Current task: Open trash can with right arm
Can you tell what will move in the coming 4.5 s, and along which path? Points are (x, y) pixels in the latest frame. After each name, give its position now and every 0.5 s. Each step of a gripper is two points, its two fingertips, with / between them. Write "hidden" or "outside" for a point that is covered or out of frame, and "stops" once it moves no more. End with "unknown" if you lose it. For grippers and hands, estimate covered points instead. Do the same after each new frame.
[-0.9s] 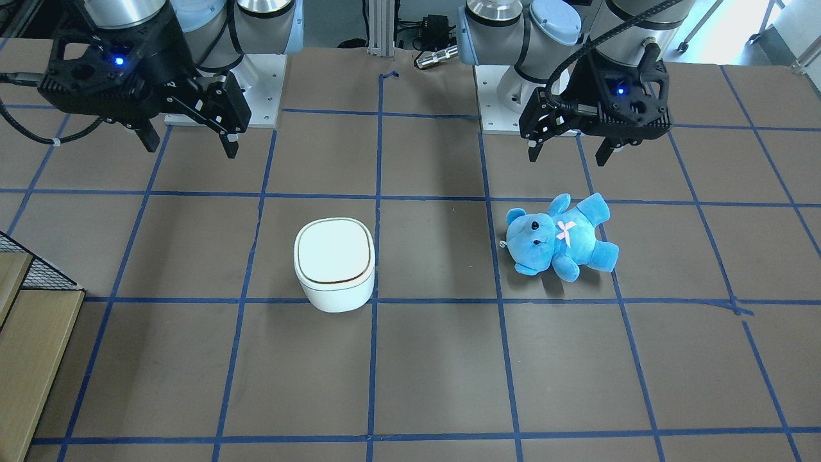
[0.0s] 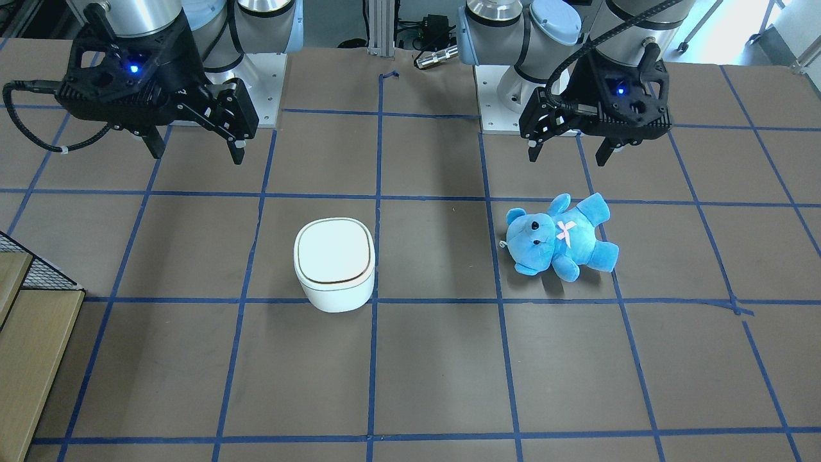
white trash can lid: (333, 250) (333, 250) (333, 250) (333, 250) (333, 250) (333, 250) (337, 246) (349, 234) stops
robot's right gripper: (236, 159)/(163, 153) (236, 159)/(164, 153) (237, 161)/(166, 154) (262, 178)/(236, 176) (310, 227)/(310, 227) (315, 240)/(315, 240) (318, 240)/(308, 239) (280, 217)/(222, 205) (221, 202)/(150, 189) (219, 187)/(145, 179)

